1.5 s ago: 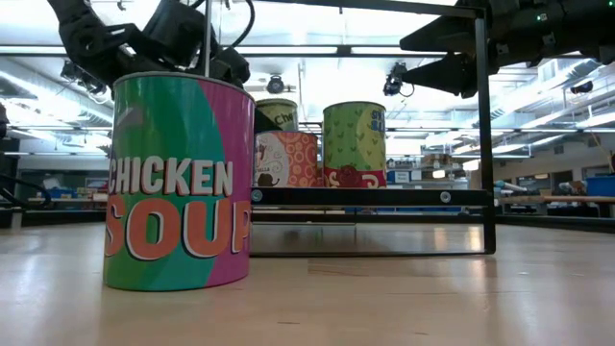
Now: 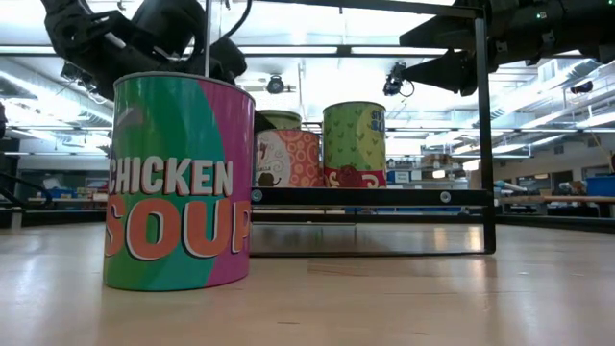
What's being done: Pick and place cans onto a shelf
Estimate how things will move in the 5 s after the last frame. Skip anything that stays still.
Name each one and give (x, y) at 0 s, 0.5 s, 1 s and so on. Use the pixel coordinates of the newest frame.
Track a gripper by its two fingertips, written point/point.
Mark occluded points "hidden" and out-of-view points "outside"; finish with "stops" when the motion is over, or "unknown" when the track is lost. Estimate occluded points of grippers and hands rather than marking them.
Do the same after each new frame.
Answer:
robot's left gripper: (278, 148)/(279, 135) (272, 112)/(273, 96) (247, 130)/(248, 121) (248, 148)/(252, 141) (247, 133)/(251, 131) (240, 115)/(247, 109) (238, 125)/(250, 120) (234, 128)/(247, 128) (227, 130)/(243, 131) (221, 138)/(239, 138) (226, 134)/(226, 119)
robot's right gripper: (398, 43)/(400, 75) (398, 43)/(400, 76) (398, 45)/(400, 76) (397, 59)/(401, 88) (390, 110)/(395, 115) (386, 119)/(387, 127) (373, 121)/(380, 125) (369, 132)/(377, 134) (360, 130)/(368, 131) (351, 149)/(361, 146) (354, 103)/(360, 107)

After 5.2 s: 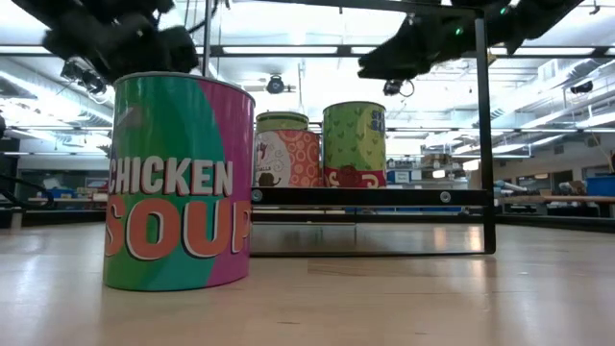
chicken soup can: (179, 181) (179, 181) (179, 181) (179, 181) (236, 180) (238, 180) (240, 180) (233, 175) (233, 175) (273, 178) (275, 174)
robot's left gripper: (206, 145)/(197, 116) (141, 111)/(105, 41) (62, 129)/outside (83, 207)/outside (210, 217)/(148, 172) (217, 202)/(162, 154) (240, 177)/(208, 99) (231, 148)/(140, 59) (197, 148)/(115, 90) (223, 171)/(191, 128) (226, 167)/(206, 124)
robot's right gripper: (357, 67)/(357, 78) (375, 15)/(374, 36) outside outside outside outside outside/(408, 18) outside/(358, 76) (395, 58)/(353, 140) (307, 119)/(313, 168) (266, 119)/(287, 164)

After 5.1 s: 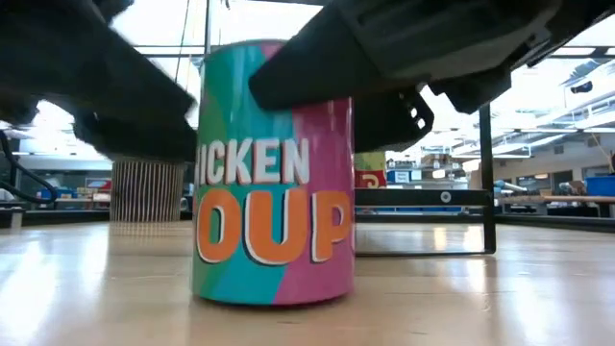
chicken soup can: (276, 173) hidden hidden (278, 42) (277, 48) (279, 52) (280, 52) (279, 48) (279, 47) (269, 57) (246, 69)
robot's left gripper: (219, 159)/(190, 111) outside outside (177, 67)/(164, 55) (201, 132)/(184, 121) (255, 93)/(249, 78) (273, 71)/(270, 36) (275, 62)/(273, 34) (275, 59)/(273, 35) (274, 60)/(271, 35) (237, 88)/(222, 55)
robot's right gripper: (260, 103)/(280, 154) outside outside outside/(269, 26) (288, 25)/(275, 53) (286, 27)/(276, 55) (285, 24)/(275, 50) (284, 14)/(273, 42) (285, 10)/(274, 43) outside/(284, 31) outside/(304, 21)

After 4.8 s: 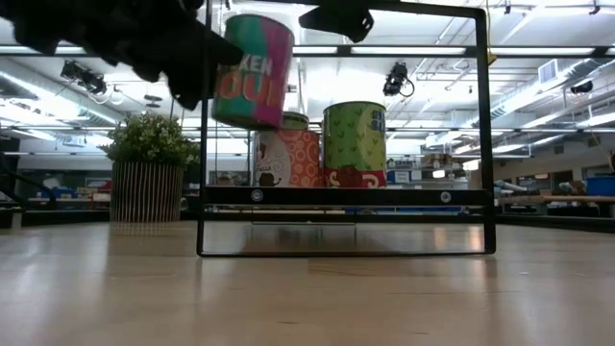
chicken soup can: (253, 72) (235, 65) (217, 58) (232, 93) (247, 128) (253, 133) (255, 134) (255, 134) (274, 134) (286, 134) (288, 134)
robot's left gripper: (253, 88)/(243, 60) (239, 76)/(224, 44) (225, 75)/(194, 37) (229, 113)/(202, 86) (247, 138)/(227, 117) (258, 150)/(236, 129) (240, 141)/(213, 130) (229, 141)/(214, 138) (242, 115)/(234, 95) (251, 107)/(250, 87) (222, 51)/(214, 20)
robot's right gripper: outside/(300, 21) outside/(304, 18) outside/(304, 17) outside/(304, 18) outside/(303, 17) outside/(304, 18) outside/(304, 18) outside/(304, 18) outside/(304, 18) outside/(303, 14) outside/(324, 2)

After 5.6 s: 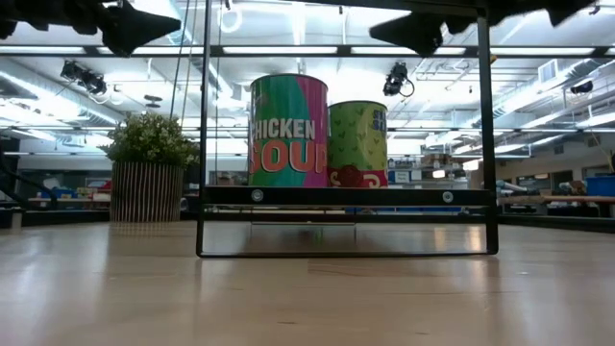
robot's left gripper: (181, 24)/outside (180, 50)/(163, 16) (159, 32)/(146, 7) (164, 50)/(162, 40) (165, 60)/(165, 58) stops
robot's right gripper: outside/(366, 32) (422, 25)/(410, 56) (459, 40)/(447, 69) (457, 63)/(449, 89) (451, 87)/(453, 109) (449, 92)/(457, 114) stops

